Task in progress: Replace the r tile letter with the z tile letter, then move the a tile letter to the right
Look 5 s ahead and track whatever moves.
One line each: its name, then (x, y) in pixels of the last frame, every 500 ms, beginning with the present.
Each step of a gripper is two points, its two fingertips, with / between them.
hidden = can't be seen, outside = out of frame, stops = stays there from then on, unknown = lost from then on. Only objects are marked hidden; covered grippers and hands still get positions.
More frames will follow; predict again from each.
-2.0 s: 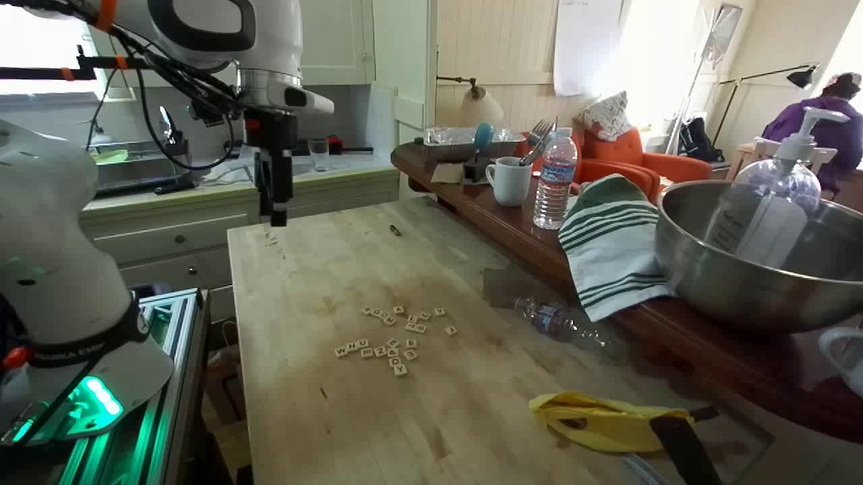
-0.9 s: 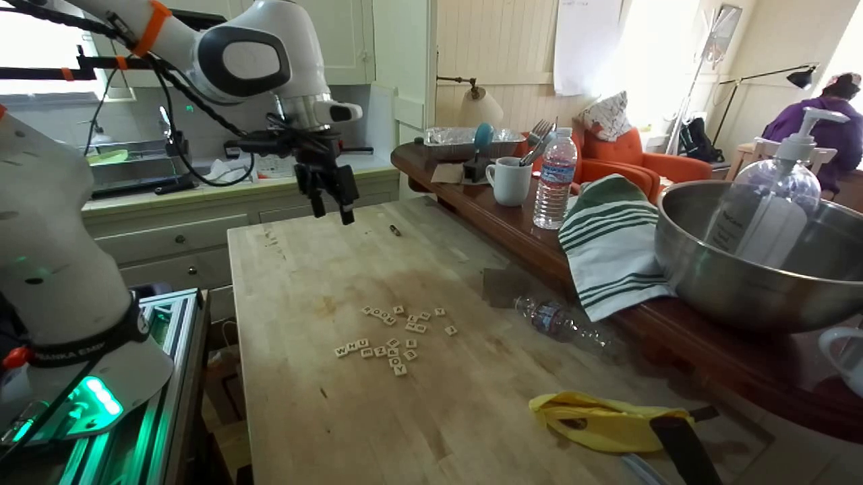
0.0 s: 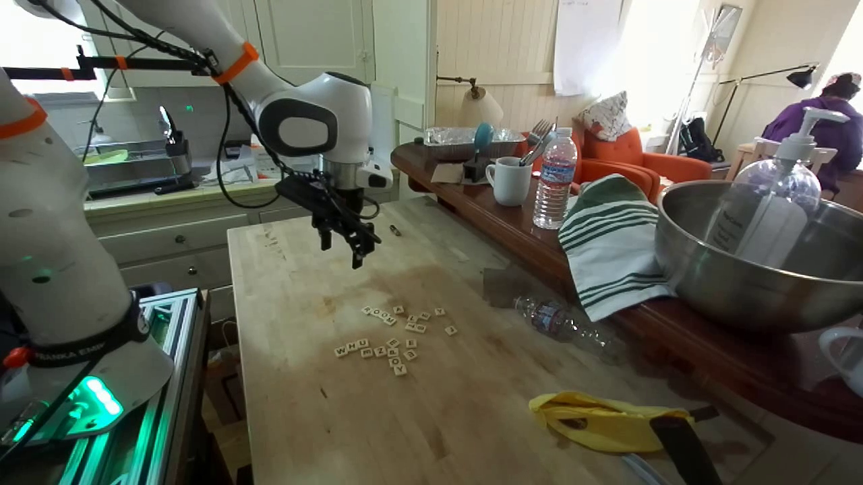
cream R letter tile: (367, 310) (367, 310) (367, 310) (367, 310) (367, 310) (366, 313) (357, 321) (343, 335) stops
gripper: (357, 266)/(328, 250) (355, 272)/(329, 256) (356, 291)/(346, 286) (362, 301)/(362, 301) (365, 307)/(365, 307) (364, 311)/(364, 310) (358, 318)/(358, 318) (339, 335)/(338, 334) (345, 340)/(344, 340) (361, 334)/(361, 334) (375, 335)/(374, 335)

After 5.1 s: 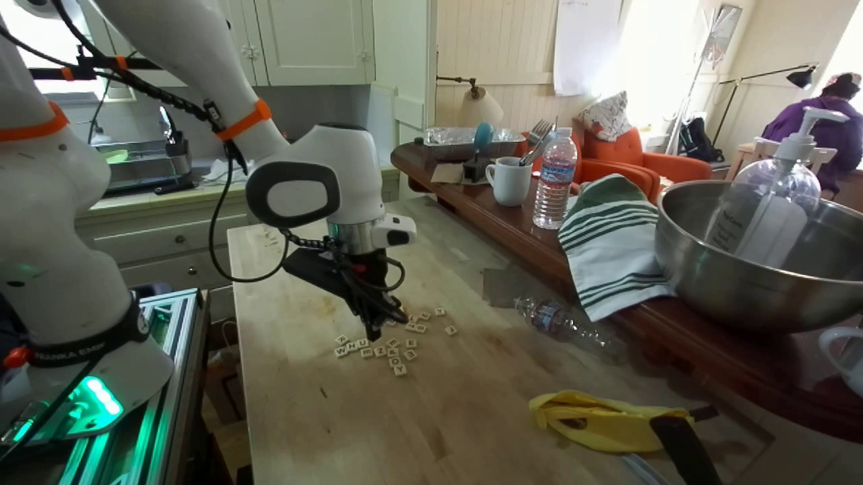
cream Z letter tile: (380, 350) (380, 350) (382, 352) (382, 351) (382, 342) (374, 333) (369, 329) (363, 324) (358, 320) stops
gripper: (375, 338)/(375, 338) (374, 350)/(374, 349) (385, 347)/(385, 347) (384, 351)/(384, 350) (384, 340)/(384, 340) (376, 330)/(376, 330) (360, 329)/(359, 329) (359, 324)/(359, 324) (357, 317)/(357, 317) stops

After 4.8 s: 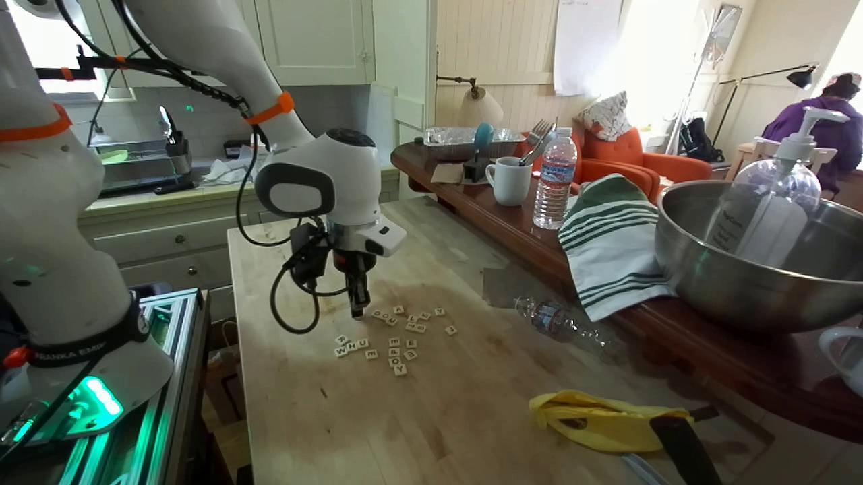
gripper: (357, 314)/(357, 314) (358, 314)/(358, 314) (362, 313)/(362, 313) (364, 313)/(364, 313) (365, 313)/(365, 313) (366, 313)/(366, 312) (371, 305)/(371, 305) (385, 298)/(385, 298) (395, 301)/(394, 301) (400, 307)/(400, 307) (403, 308)/(403, 308)

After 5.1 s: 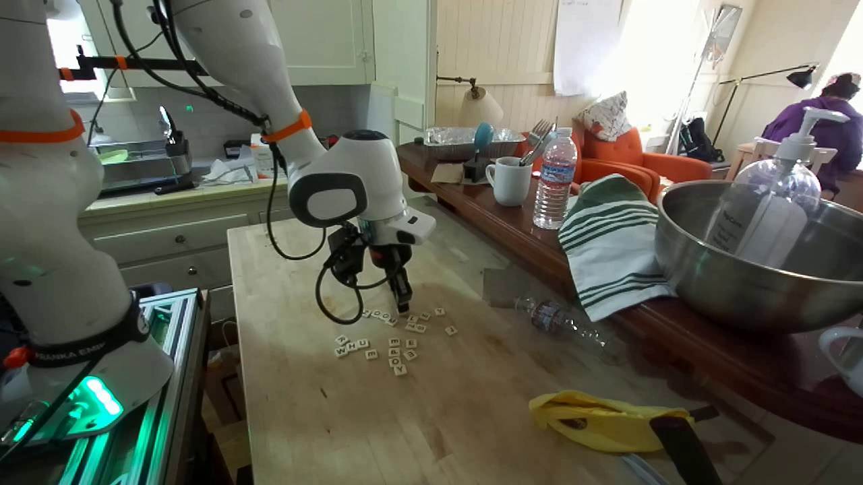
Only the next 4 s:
cream A letter tile: (402, 313) (408, 329) (411, 350) stops
cream letter tile: (411, 326) (413, 335) (415, 357) stops
cream letter tile: (411, 342) (411, 343) (415, 366) stops
cream letter tile: (410, 354) (410, 354) (412, 377) stops
gripper: (404, 309)/(404, 309) (410, 327)/(410, 327) (413, 351)/(413, 351) (407, 342)/(407, 341) (391, 300)/(391, 300) (372, 277)/(372, 277) (363, 281)/(354, 272) (375, 289)/(345, 276) (381, 296)/(346, 285)

